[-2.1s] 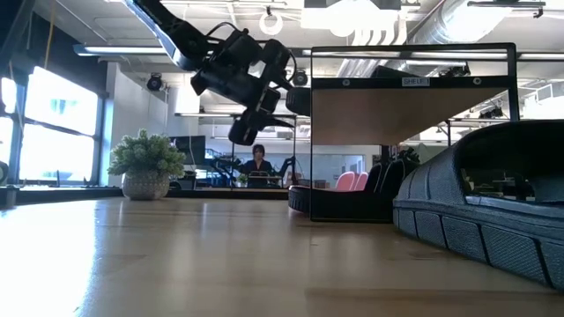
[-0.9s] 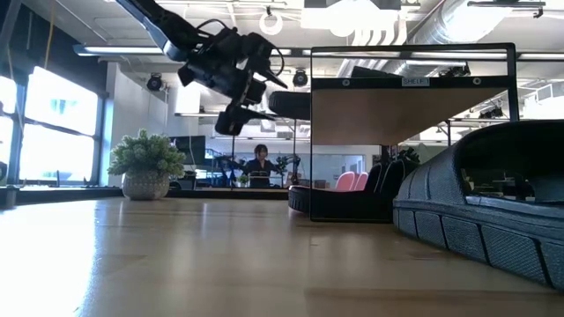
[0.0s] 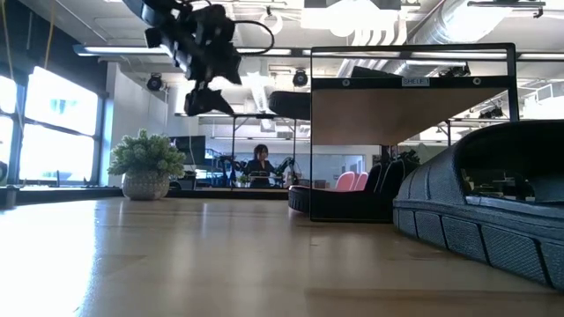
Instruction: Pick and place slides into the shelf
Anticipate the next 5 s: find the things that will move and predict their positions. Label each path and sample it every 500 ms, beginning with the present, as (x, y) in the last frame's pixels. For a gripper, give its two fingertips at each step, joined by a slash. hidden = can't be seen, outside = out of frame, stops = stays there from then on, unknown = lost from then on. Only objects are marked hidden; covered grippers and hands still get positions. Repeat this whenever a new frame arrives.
black slide sandal: (348, 95) (348, 95) (349, 95) (356, 94) (364, 93) stops
robot's left gripper: (234, 109)/(241, 84) (250, 111)/(251, 107) (267, 104)/(267, 103) (282, 101)/(282, 101) (285, 97)/(285, 97) (285, 103)/(285, 103) (240, 98)/(240, 98) (211, 82)/(211, 81) (205, 74)/(205, 74) (201, 72)/(201, 72) (204, 75)/(204, 75)

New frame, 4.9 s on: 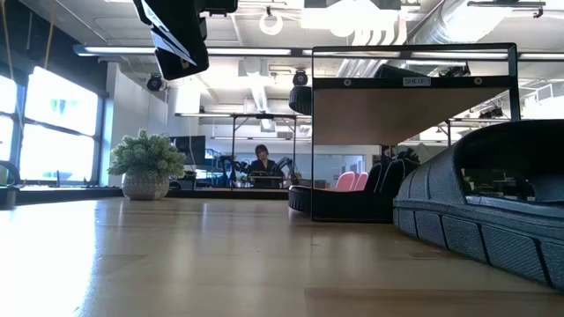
black slide sandal: (516, 206) (512, 206) (513, 206) (507, 205) (487, 203) hidden hidden hidden (352, 2) (349, 4) (344, 6)
robot's left gripper: (204, 75)/(204, 75) (204, 75)/(204, 75) (204, 75)/(204, 75) (205, 76)/(205, 76) (207, 71)/(207, 70) outside outside outside outside outside outside
robot's right gripper: outside outside outside (561, 163)/(537, 145) (517, 155)/(516, 154) outside outside outside outside outside outside

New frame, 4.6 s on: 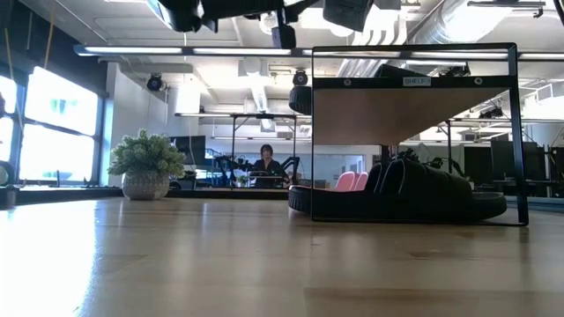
black slide sandal: (348, 4) (343, 6) (338, 8) (334, 10) (330, 11) (330, 9) (331, 7) (336, 8) (334, 6) (341, 33) (348, 71)
robot's left gripper: outside outside (325, 11)/outside (322, 26)/(325, 3) (321, 27)/(324, 5) (322, 22)/(323, 16) (322, 26)/(323, 19) (320, 27)/(320, 21) (283, 21)/(283, 15) (297, 44)/(297, 38) (304, 74)/(304, 68)
robot's right gripper: outside outside (354, 1)/(354, 1) (353, 3)/(353, 3) (347, 2)/(347, 2) (347, 0)/(348, 0) outside outside outside outside outside/(463, 4)

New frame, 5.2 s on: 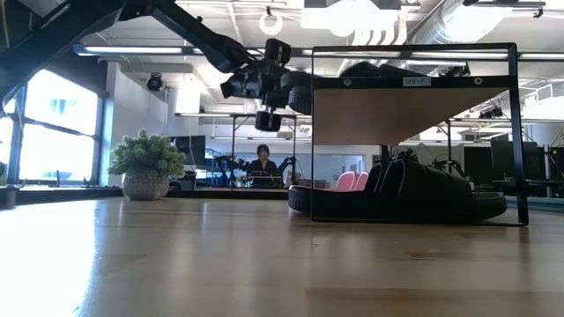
black slide sandal: (349, 84) (350, 100) (351, 103) (351, 107) (352, 107) (352, 107) (352, 107) (352, 107) (353, 106) stops
robot's left gripper: (302, 86)/(303, 80) (298, 104)/(299, 99) (299, 113)/(301, 106) (299, 124)/(305, 107) (299, 124)/(305, 107) (299, 124)/(304, 107) (299, 124)/(304, 107) (299, 124)/(304, 107) (298, 119)/(302, 101) (291, 126)/(296, 111) (287, 132)/(294, 118)
robot's right gripper: outside/(466, 4) outside/(466, 4) outside/(471, 7) (443, 31)/(455, 39) (414, 70)/(424, 80) (401, 116)/(411, 126) (396, 121)/(406, 130) (399, 124)/(400, 125) (405, 113)/(406, 113) (422, 105)/(422, 105) (423, 107)/(423, 107)

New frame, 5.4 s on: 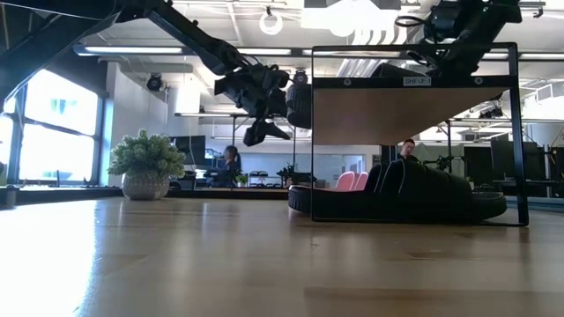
robot's left gripper: (287, 132)/(294, 118) (287, 132)/(294, 118) (287, 131)/(294, 116) (277, 116)/(283, 100) (267, 32)/(269, 22) outside outside outside outside outside outside
robot's right gripper: (424, 108)/(425, 109) (424, 108)/(430, 112) (422, 105)/(436, 113) (432, 80)/(444, 89) (430, 30)/(430, 31) outside outside outside outside outside outside

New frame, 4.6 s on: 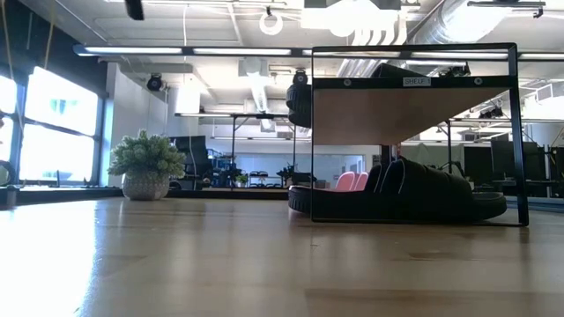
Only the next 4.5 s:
robot's left gripper: outside outside outside (151, 21)/(151, 21) (156, 46)/(156, 46) (157, 65)/(157, 65) (154, 93)/(154, 93) stops
robot's right gripper: outside outside outside outside outside (444, 22)/(444, 22) (432, 57)/(432, 57) (429, 73)/(429, 73) (428, 99)/(428, 99) (429, 100)/(429, 100)

